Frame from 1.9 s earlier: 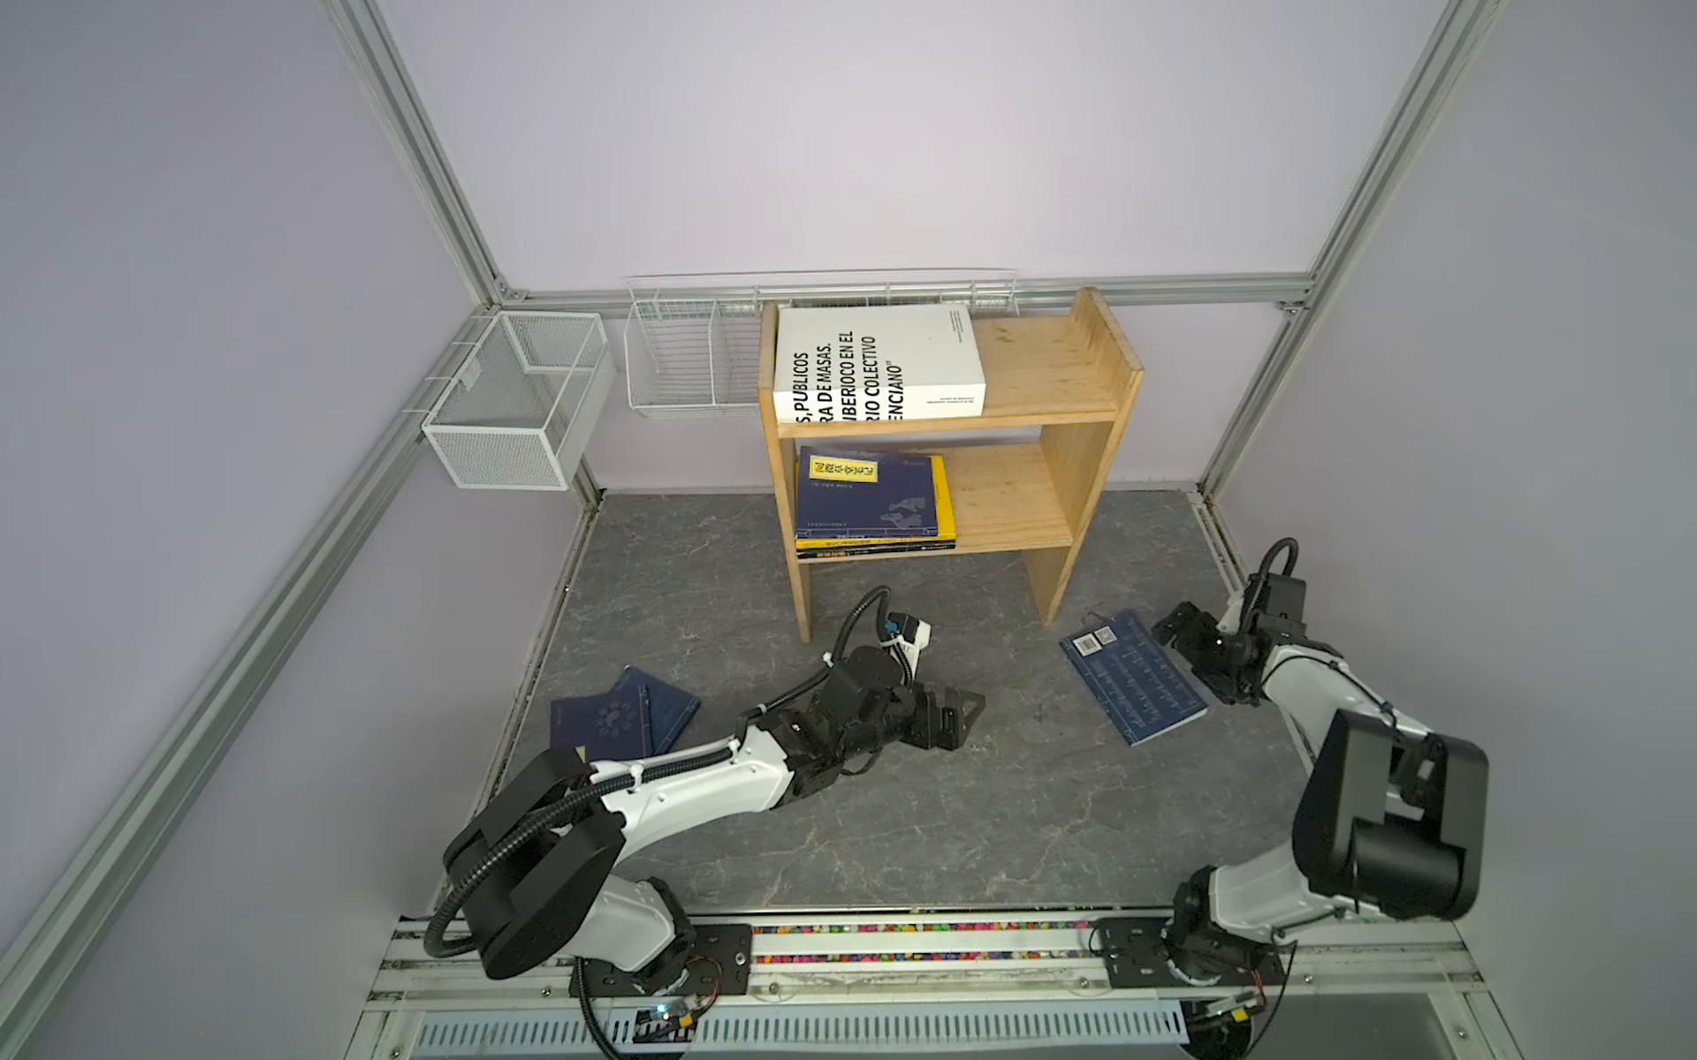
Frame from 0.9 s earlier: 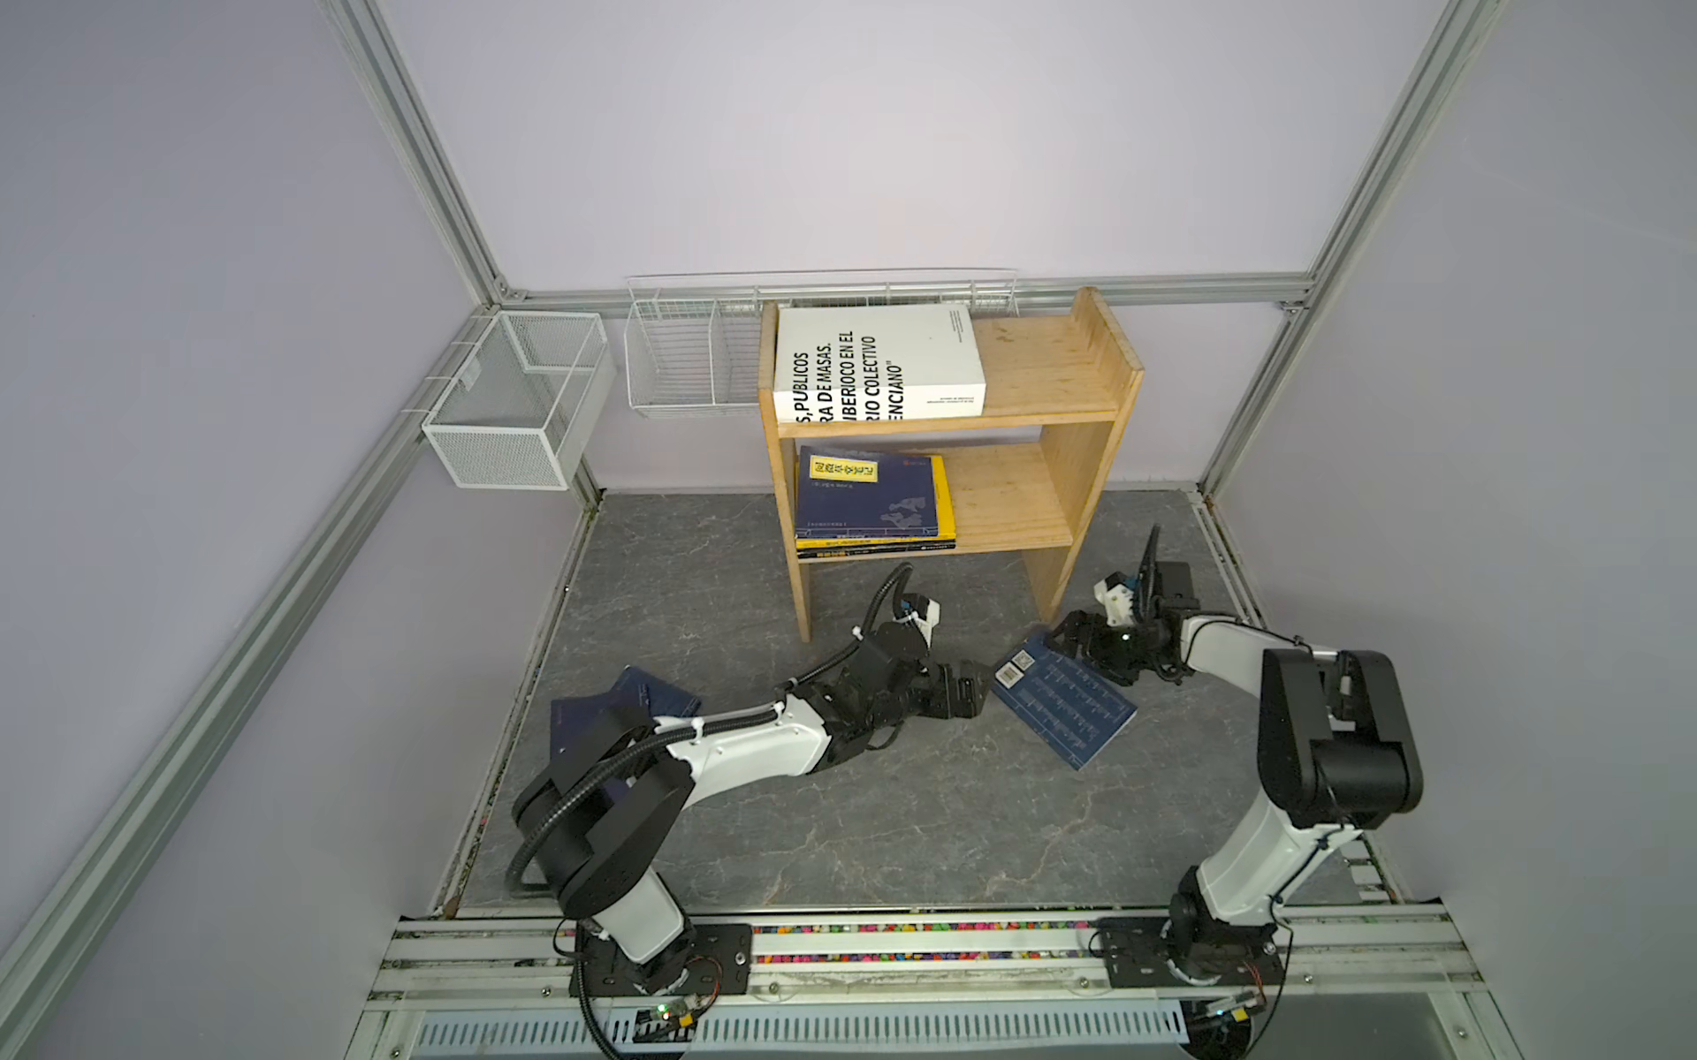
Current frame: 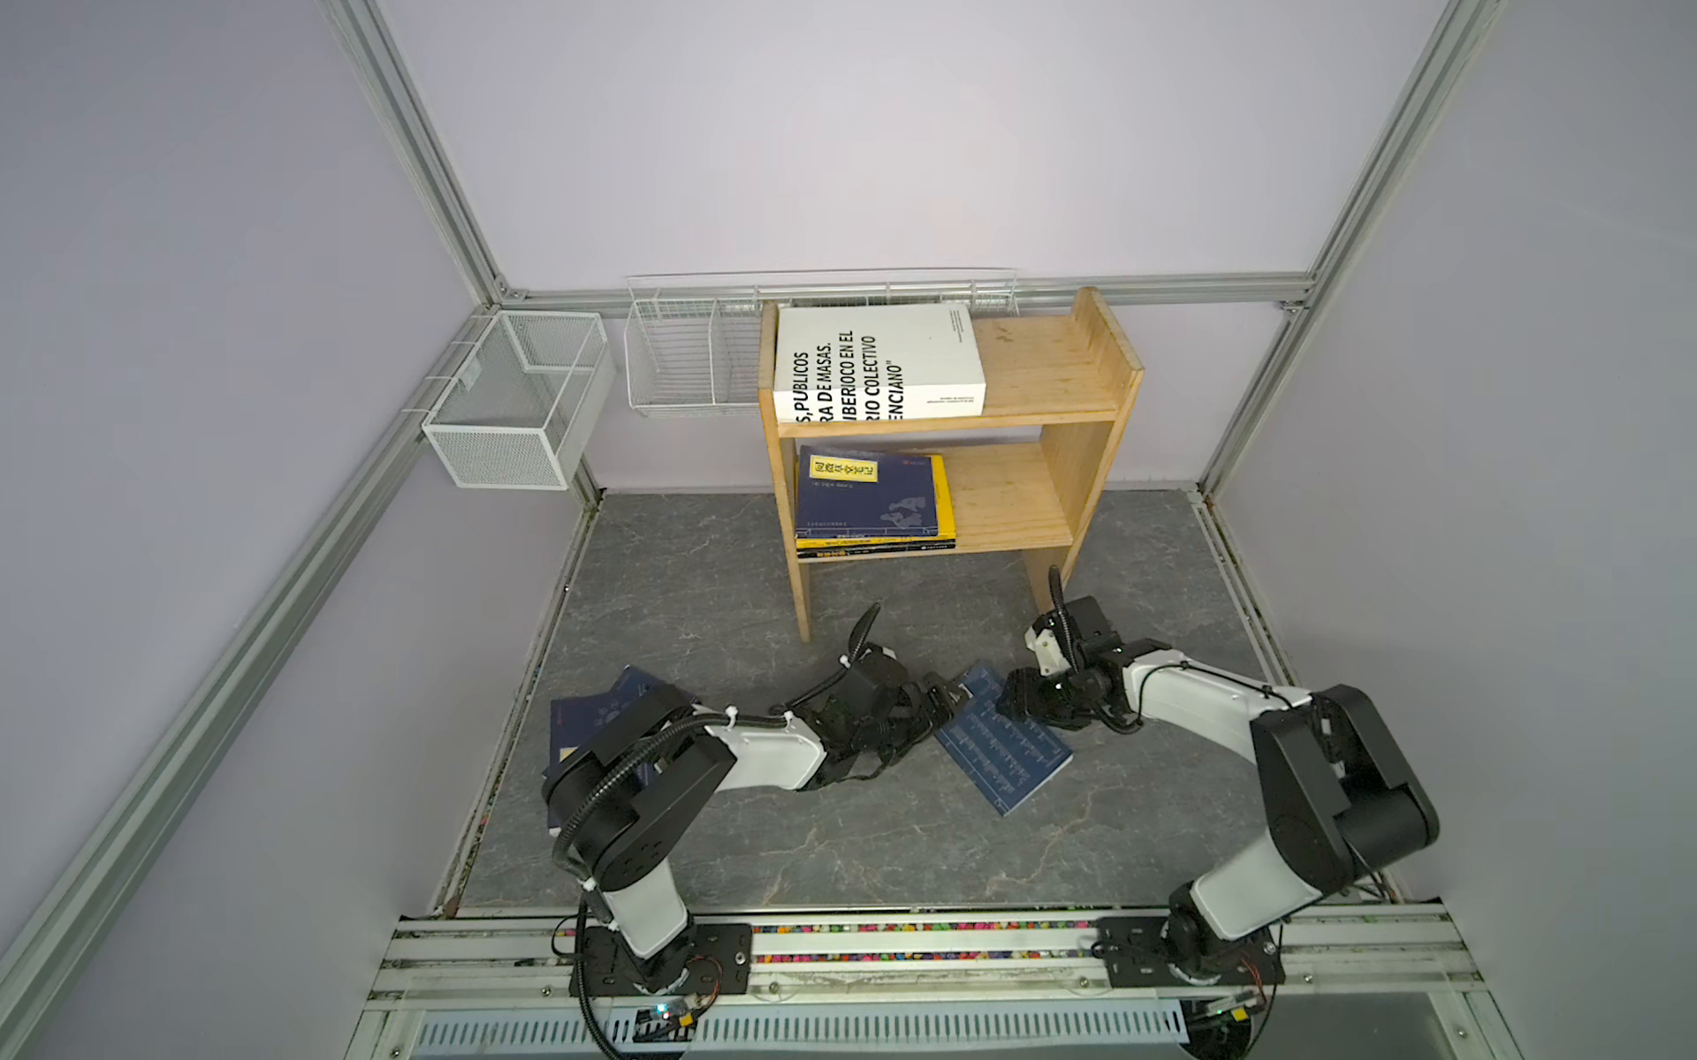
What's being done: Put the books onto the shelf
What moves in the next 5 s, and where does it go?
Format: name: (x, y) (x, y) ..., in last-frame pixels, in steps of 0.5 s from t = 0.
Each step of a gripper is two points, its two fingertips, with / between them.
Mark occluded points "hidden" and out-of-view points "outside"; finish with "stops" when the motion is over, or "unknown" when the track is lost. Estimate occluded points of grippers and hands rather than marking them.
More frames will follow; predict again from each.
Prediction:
blue book with yellow label: (1000, 737) (960, 700) (941, 676) (925, 666) (913, 661) (915, 665) (917, 677) (908, 676) (912, 671) (912, 663) (887, 669)
left gripper: (963, 684)/(973, 700) (936, 649)/(941, 662) (907, 647)/(909, 662) (893, 647)/(898, 670) (883, 649)/(892, 672) (880, 651)/(896, 675) (885, 659)/(906, 681) (905, 660)/(912, 679) (899, 670)/(905, 683) (894, 673)/(895, 684) (873, 687)/(868, 695)
right gripper: (1000, 694)/(1000, 710) (968, 689)/(971, 708) (941, 668)/(944, 686) (927, 661)/(935, 679) (912, 658)/(928, 680) (907, 662)/(927, 688) (909, 672)/(928, 696) (914, 678)/(928, 697) (915, 666)/(928, 687) (912, 651)/(928, 670) (956, 619)/(965, 633)

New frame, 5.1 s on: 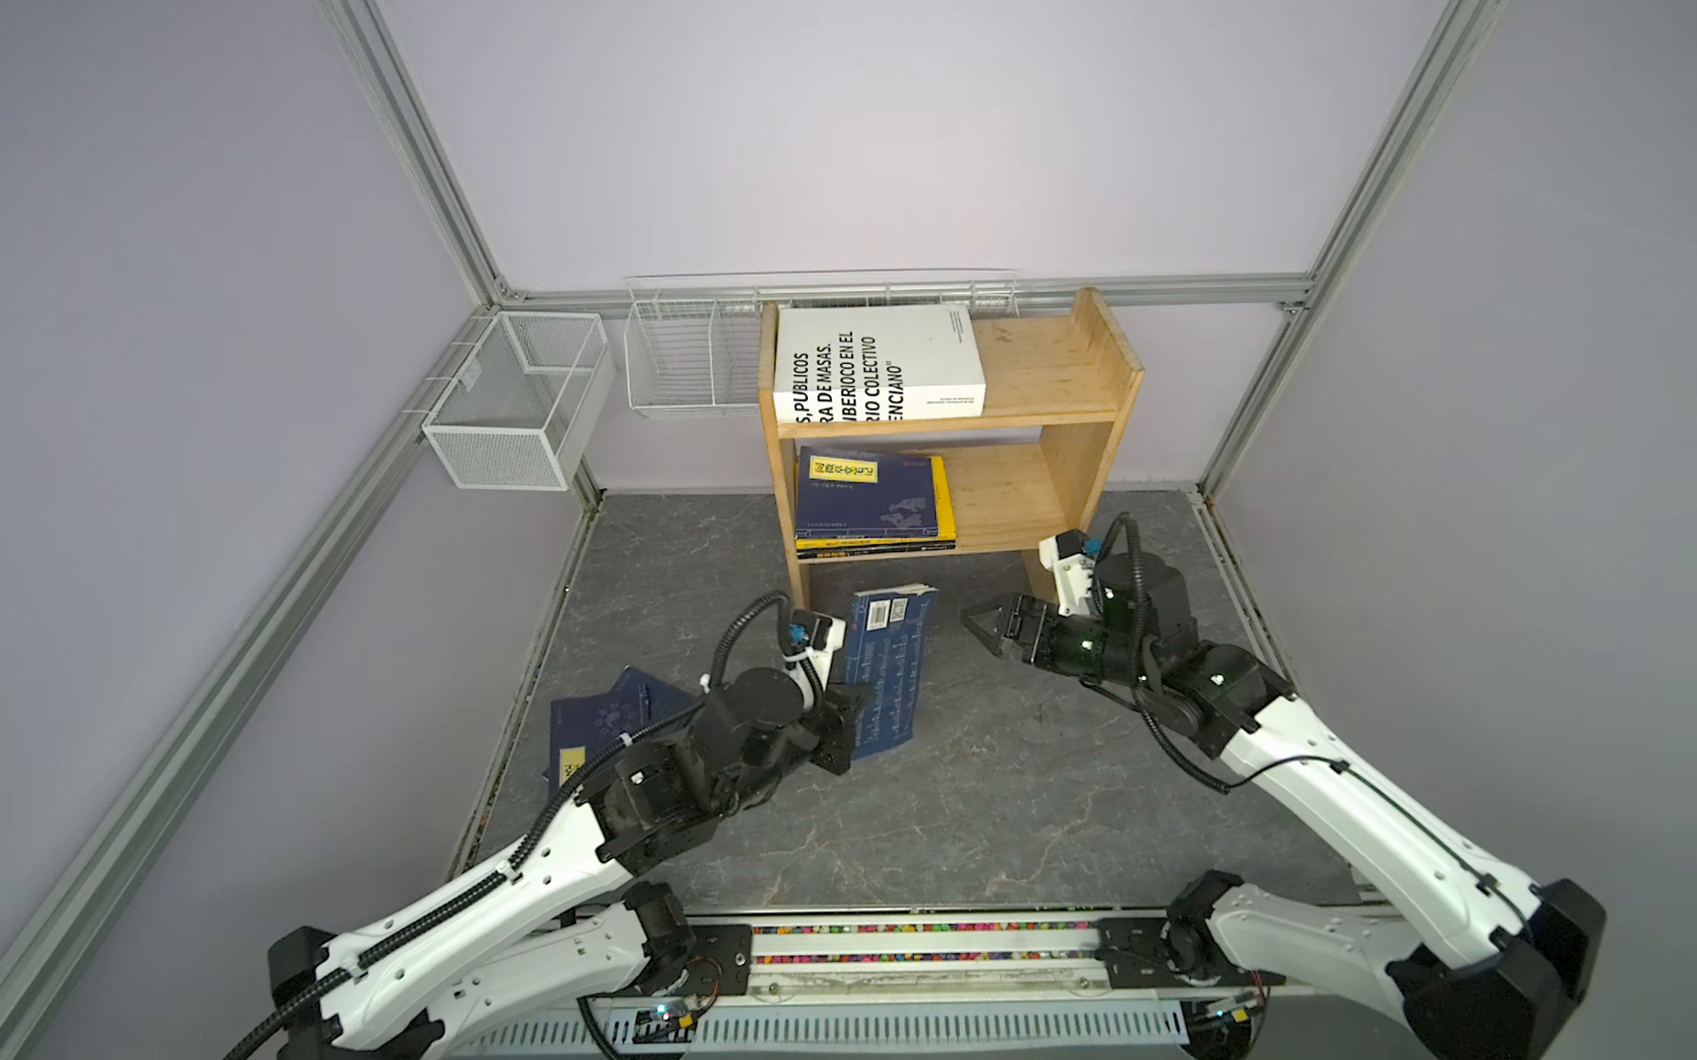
blue book with yellow label: (883, 670) (891, 660) (924, 678) (938, 675) (945, 672) (955, 671) (959, 625) (952, 553) (934, 530) (901, 525) (887, 508)
left gripper: (870, 689)/(864, 697) (859, 702)/(848, 697) (912, 711)/(908, 715) (929, 705)/(926, 713) (939, 701)/(935, 709) (952, 698)/(947, 706) (900, 668)/(881, 677) (800, 601)/(831, 626) (849, 581)/(872, 609) (894, 549)/(904, 562) (891, 542)/(901, 552)
right gripper: (963, 615)/(971, 628) (984, 628)/(1018, 660) (988, 630)/(1014, 669) (1000, 651)/(1025, 688) (1002, 673)/(1026, 698) (996, 680)/(1013, 688) (995, 648)/(1008, 654) (995, 585)/(1005, 593) (968, 559)/(979, 567) (937, 554)/(948, 562) (933, 544)/(944, 552)

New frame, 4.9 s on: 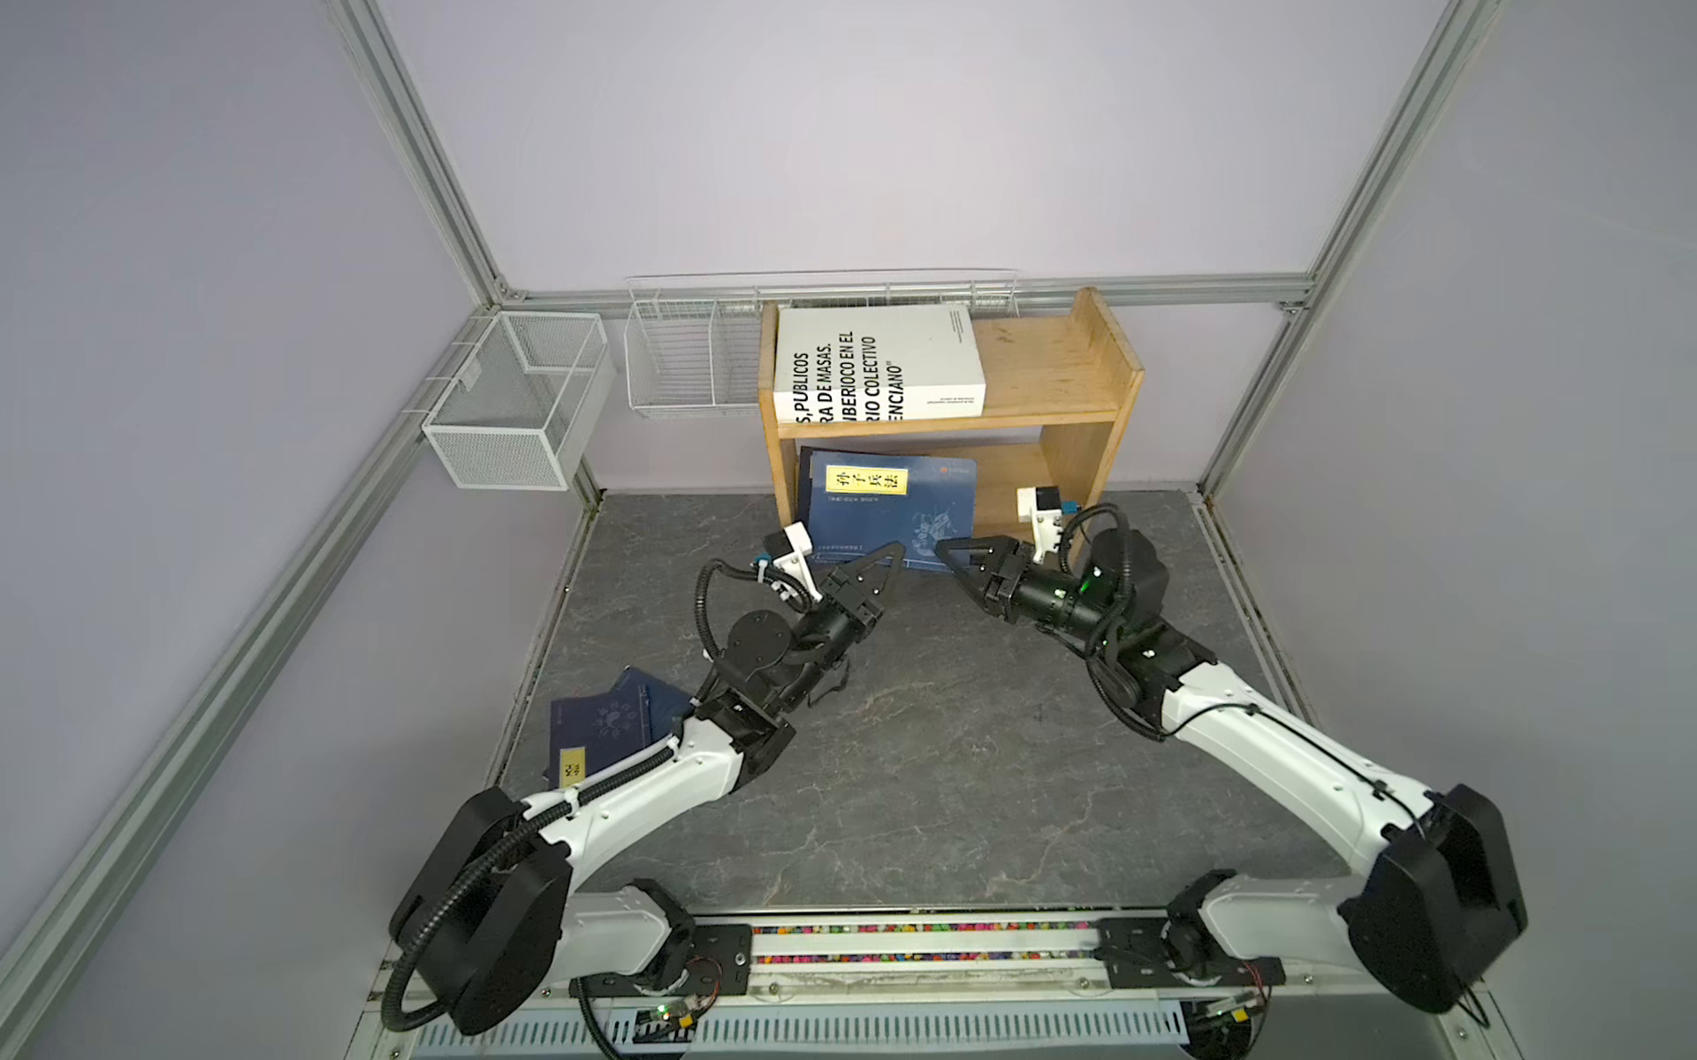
blue book with yellow label: (891, 509) (875, 506) (874, 497) (868, 490) stops
left gripper: (894, 543)/(904, 554) (883, 538)/(894, 549) (873, 530)/(884, 541) (779, 551)/(789, 561) (722, 566)/(733, 577) (746, 560)/(758, 574) (780, 533)/(795, 553) (811, 504)/(829, 533) (816, 490)/(837, 525) (809, 480)/(828, 523) (806, 477)/(825, 522)
right gripper: (933, 546)/(944, 554) (933, 541)/(944, 549) (927, 527)/(935, 535) (920, 507)/(929, 516) stops

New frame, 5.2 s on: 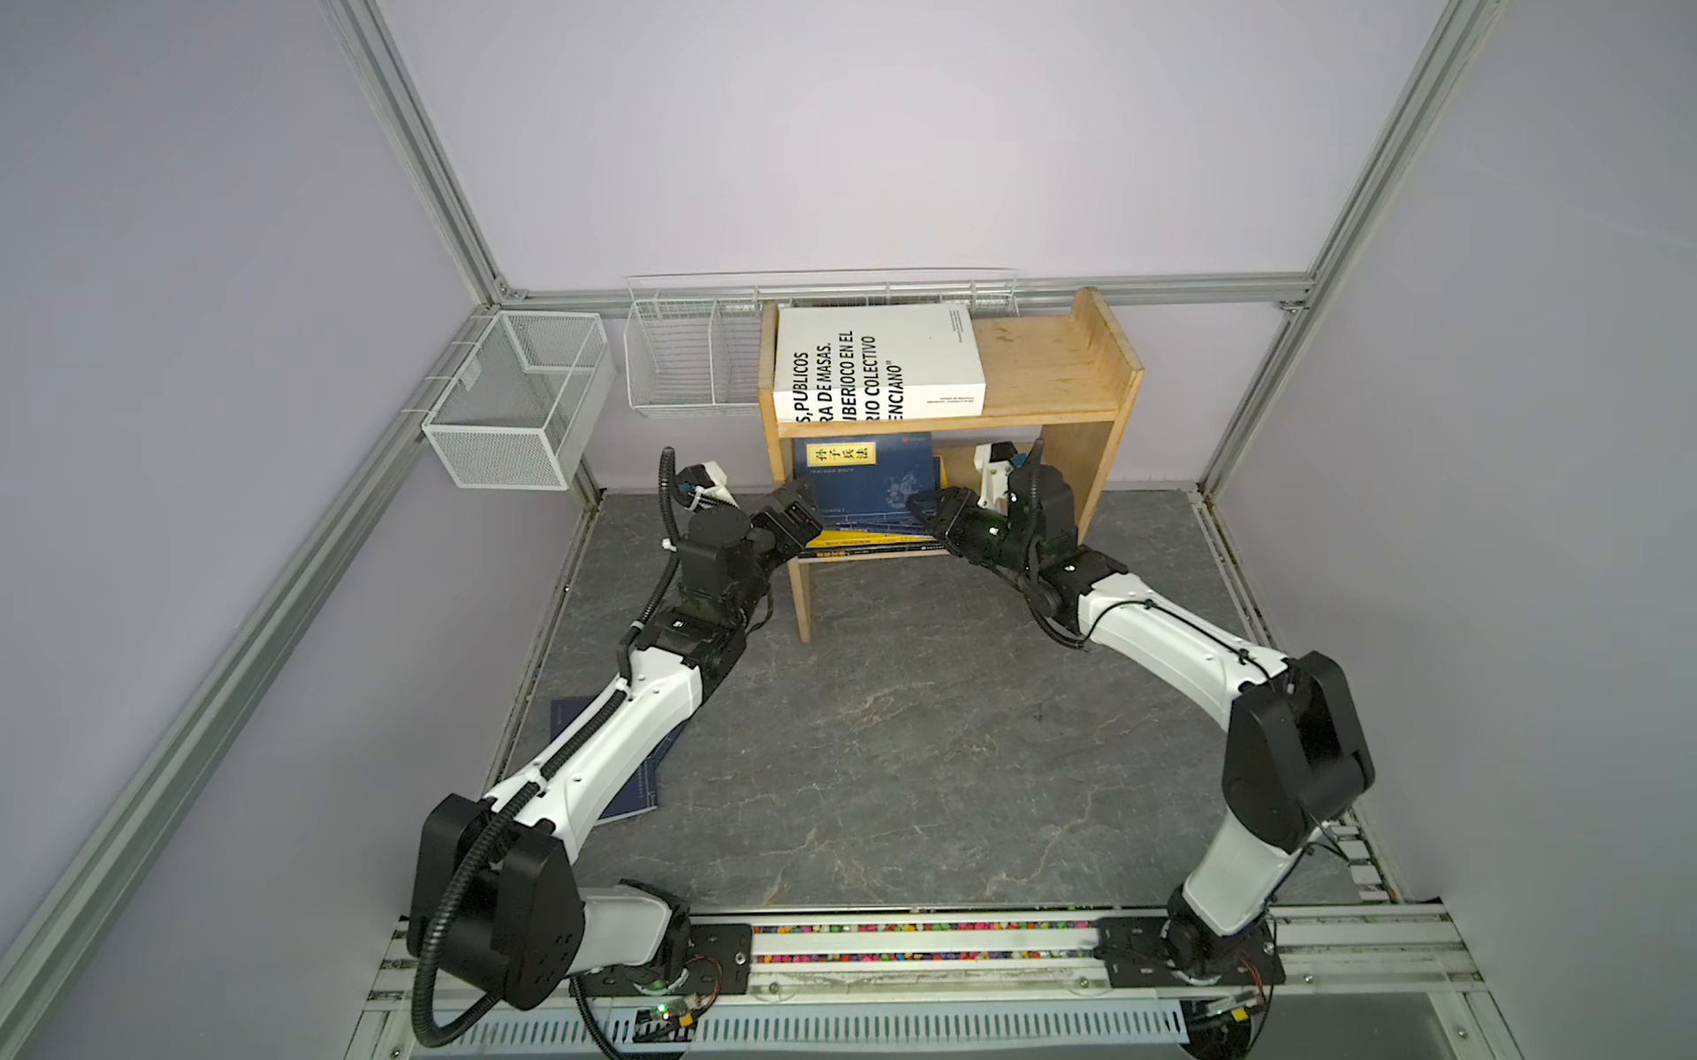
dark navy book with yellow label: (602, 758) (602, 758) (602, 758) (602, 758) (602, 758) (602, 758) (602, 758) (602, 758) (602, 758) (617, 755) (689, 741)
blue book with yellow label: (628, 734) (628, 734) (628, 734) (628, 734) (628, 734) (628, 734) hidden hidden (628, 734) (637, 732) (698, 725)
left gripper: (806, 477)/(825, 522) (806, 478)/(825, 522) (809, 482)/(830, 525) (808, 483)/(830, 525) (805, 491)/(826, 525) (802, 500)/(821, 530) (792, 511)/(812, 541) (724, 556)/(745, 586) (594, 641)/(613, 665) (577, 668)/(596, 684) (654, 661)/(669, 679)
right gripper: (907, 498)/(920, 511) (920, 495)/(927, 515) (933, 490)/(934, 518) (913, 484)/(922, 510) (904, 478)/(914, 503) (903, 474)/(914, 501) (918, 482)/(925, 508) (929, 513)/(936, 542) (924, 571)/(940, 605) (948, 614)/(961, 646) (946, 633)/(956, 663)

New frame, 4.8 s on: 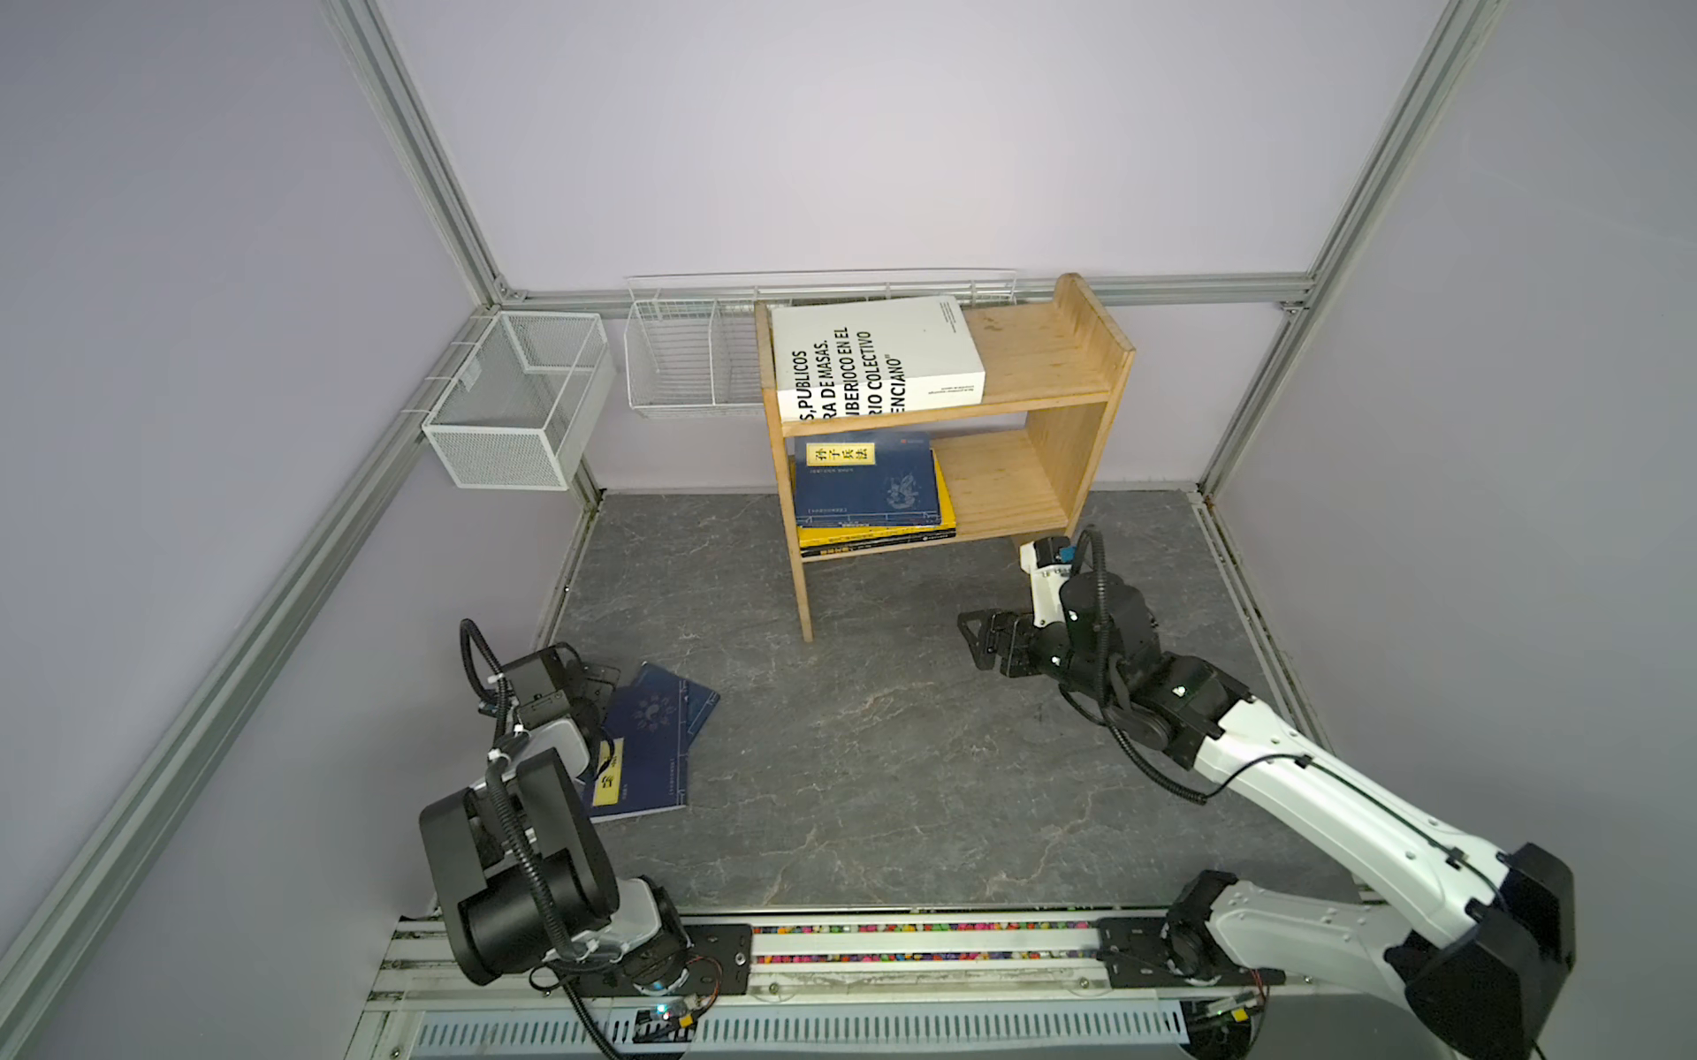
dark navy book with yellow label: (639, 750) (764, 729) (836, 741) (841, 742) (841, 742) (836, 746) (839, 732) (828, 718) (818, 700) (818, 692) (810, 729)
blue book with yellow label: (650, 729) (772, 718) (849, 731) stops
left gripper: (589, 673)/(607, 692) (753, 644)/(761, 660) (813, 614)/(821, 630) (784, 709)/(802, 730) (807, 733)/(818, 752) (811, 715)/(821, 736) (805, 691)/(813, 712) (794, 666)/(802, 685) (788, 639)/(795, 658) (800, 621)/(805, 644) (770, 683)/(782, 707)
right gripper: (957, 617)/(968, 649) (928, 657)/(939, 684) (908, 682)/(919, 704) (877, 684)/(890, 705) (863, 689)/(876, 712) (853, 699)/(869, 723) stops

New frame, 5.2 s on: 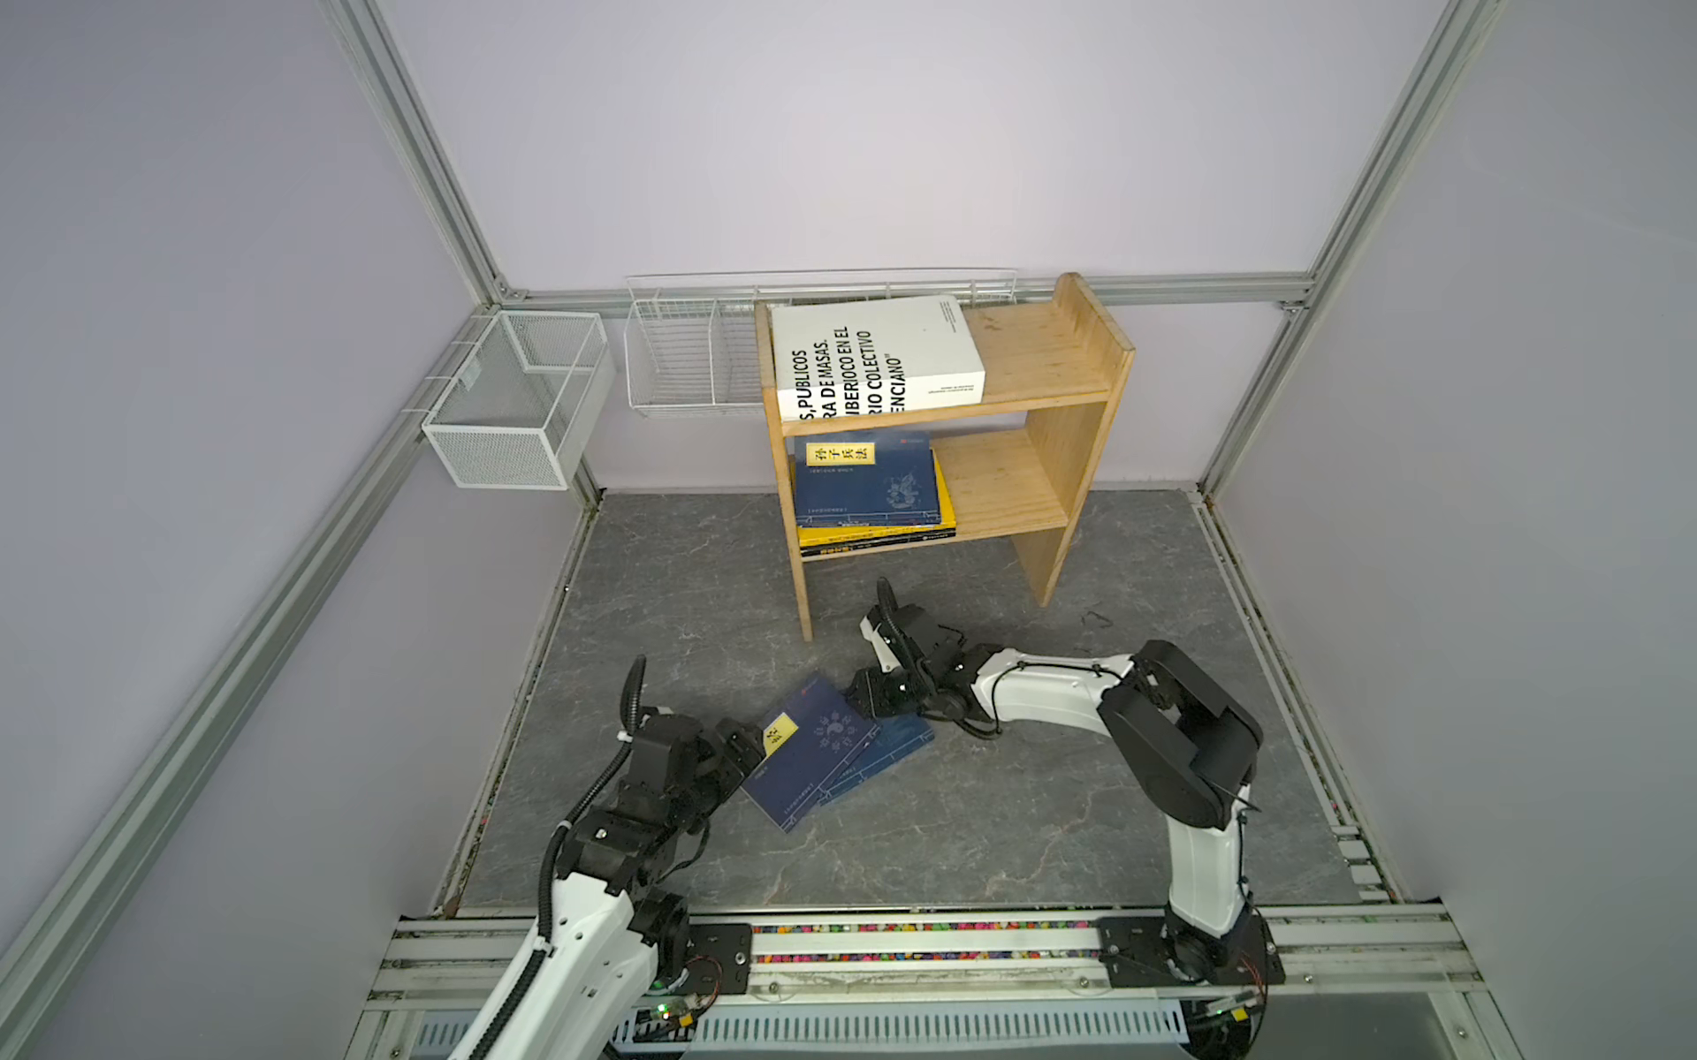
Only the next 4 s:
dark navy book with yellow label: (803, 750) (801, 750) (766, 731) (764, 721) (825, 678) (869, 681) (901, 689) (944, 715) (960, 708)
left gripper: (750, 723)/(766, 747) (764, 737)/(774, 755) (769, 700)/(774, 723) (753, 713)/(766, 731) (811, 678)/(811, 692) (860, 692)/(862, 705) (894, 689)/(899, 702) (923, 715)/(928, 726) (944, 729)/(949, 739)
right gripper: (843, 692)/(859, 718) (838, 723)/(856, 742) (819, 721)/(835, 739) (819, 718)/(835, 737) (888, 631)/(909, 649) (926, 642)/(958, 676) (949, 647)/(978, 697) (949, 644)/(984, 700) (963, 665)/(986, 692)

